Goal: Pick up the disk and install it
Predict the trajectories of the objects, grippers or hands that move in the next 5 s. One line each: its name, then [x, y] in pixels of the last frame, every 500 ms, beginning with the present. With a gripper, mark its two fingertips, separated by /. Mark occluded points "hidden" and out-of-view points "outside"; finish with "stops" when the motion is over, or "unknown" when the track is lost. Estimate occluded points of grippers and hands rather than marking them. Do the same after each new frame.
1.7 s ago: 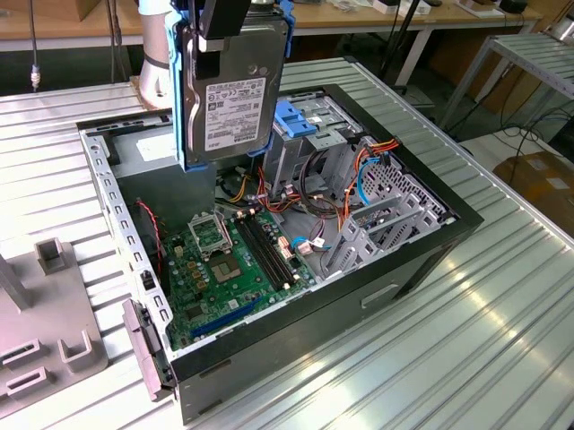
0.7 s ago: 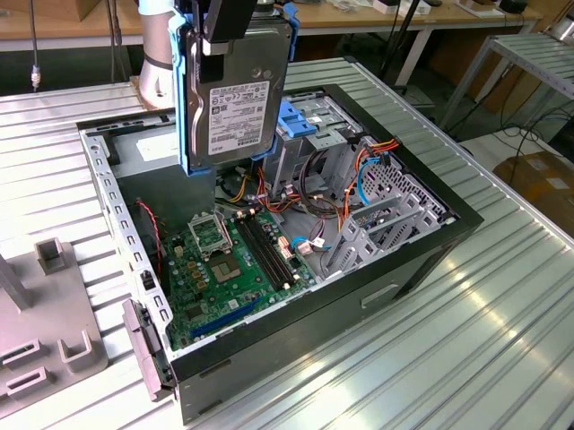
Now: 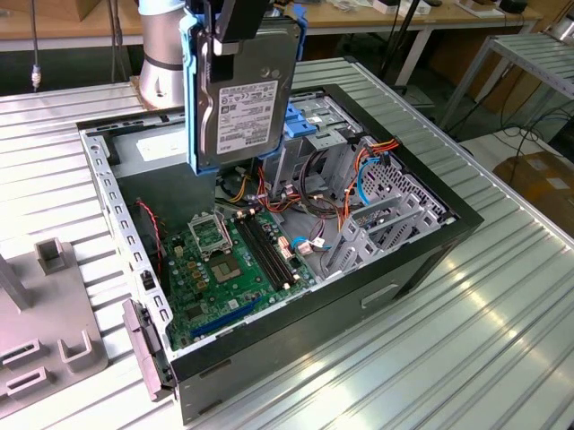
hard disk in blue caddy: [243, 90] [253, 89] [261, 90] [266, 92] [271, 95] [275, 99] [281, 105] [286, 110] [293, 112] [300, 114] [307, 115]
gripper: [213, 65]/[226, 80] [225, 64]/[239, 78] [234, 64]/[248, 78] [239, 66]/[252, 80] [243, 70]/[257, 84] [249, 74]/[263, 89] [255, 81]/[269, 96] [259, 85]/[272, 101] [261, 87]/[275, 104] [266, 90]/[280, 107] [282, 89]/[297, 106]

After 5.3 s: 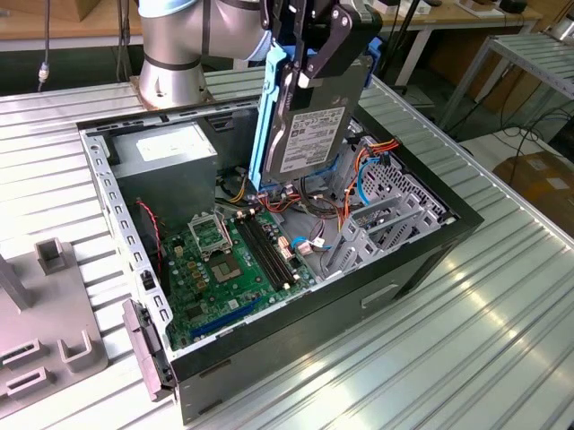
hard disk in blue caddy: [311, 116] [318, 123] [325, 129] [332, 136] [339, 142] [347, 143] [354, 143] [360, 145] [367, 150] [379, 150] [390, 150]
gripper: [286, 90]/[300, 106] [292, 92]/[307, 108] [298, 98]/[314, 115] [308, 107]/[324, 125] [317, 115]/[333, 133] [323, 116]/[339, 134] [332, 115]/[349, 133] [339, 116]/[356, 134] [349, 123]/[366, 140] [362, 123]/[380, 140] [381, 122]/[399, 139]

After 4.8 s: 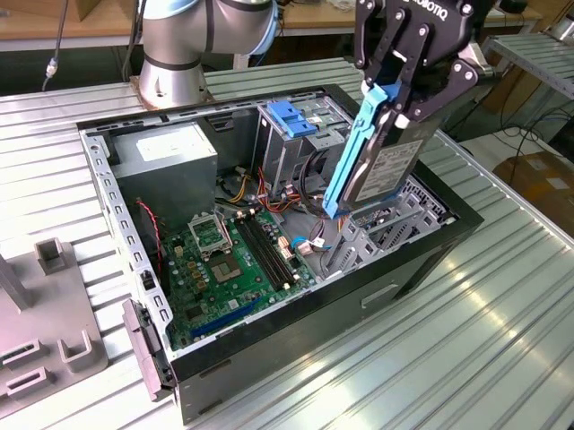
hard disk in blue caddy: [387, 150] [396, 149] [405, 148] [414, 146] [418, 147] [416, 153] [414, 156] [412, 160] [409, 165] [406, 170] [403, 175]
gripper: [373, 123]/[391, 140] [390, 121]/[408, 137] [398, 120]/[415, 136] [407, 119]/[424, 134] [410, 121]/[427, 137] [407, 127]/[424, 142] [407, 130]/[424, 145] [405, 132]/[422, 147] [399, 143]/[415, 159] [396, 148]/[412, 163] [395, 150]/[411, 165]

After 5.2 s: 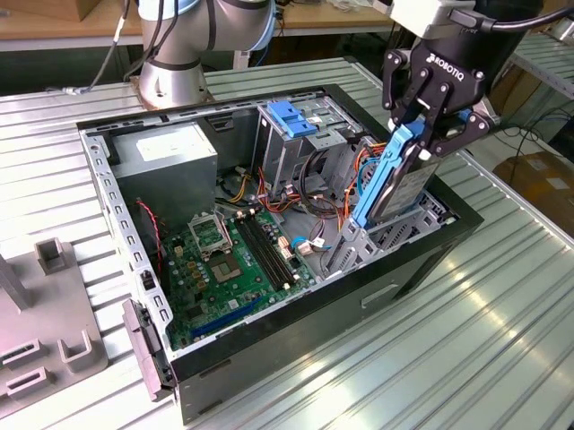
hard disk in blue caddy: [402, 177] [400, 180] [399, 182] [398, 184] [396, 187] [394, 190] [392, 193] [391, 196] [388, 200] [386, 204] [384, 208]
gripper: [395, 150]/[411, 166] [393, 153]/[409, 168] [392, 155]/[408, 170] [391, 158]/[406, 173] [389, 160]/[405, 176] [388, 163]/[403, 179] [386, 167]/[401, 182] [384, 170]/[399, 185] [382, 174]/[397, 188] [380, 178]/[394, 193] [378, 182]/[392, 197]

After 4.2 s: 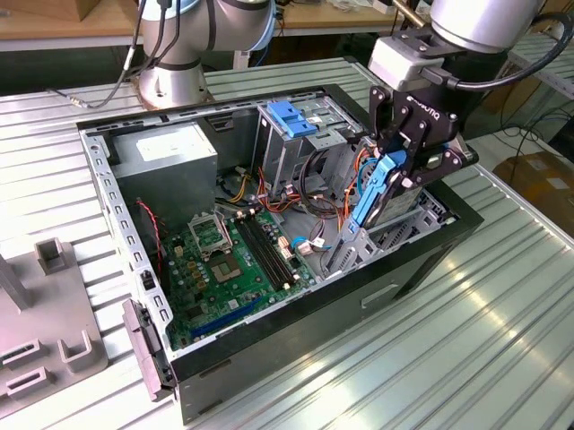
hard disk in blue caddy: [387, 202] [385, 205] [383, 209] [381, 213] [379, 217] [378, 219] [377, 221] [376, 223] [375, 225] [373, 229] [370, 234]
gripper: [381, 175]/[396, 190] [379, 179]/[393, 194] [376, 184]/[390, 199] [375, 188]/[388, 202] [372, 192]/[386, 206] [371, 194]/[384, 209] [371, 195]/[384, 210] [370, 196]/[384, 210] [370, 196]/[383, 210] [367, 192]/[387, 214] [367, 192]/[387, 214]

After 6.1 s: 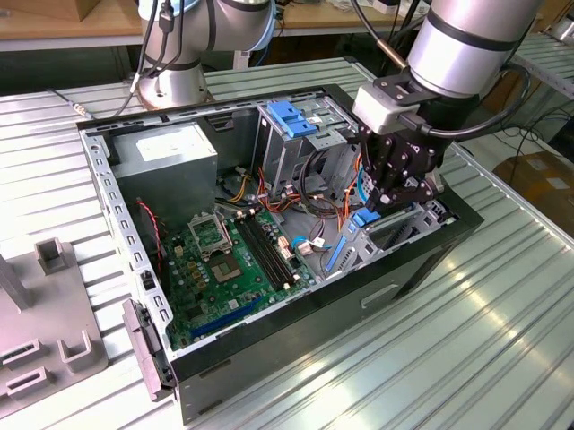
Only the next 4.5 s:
gripper: [376, 204]/[377, 204] [376, 205]/[376, 205] [376, 205]/[376, 205] [376, 205]/[377, 205] [380, 204]/[380, 204] [383, 202]/[383, 203] [383, 202]/[384, 202] [384, 202]/[384, 202] [389, 199]/[390, 199] [396, 196]/[397, 196]

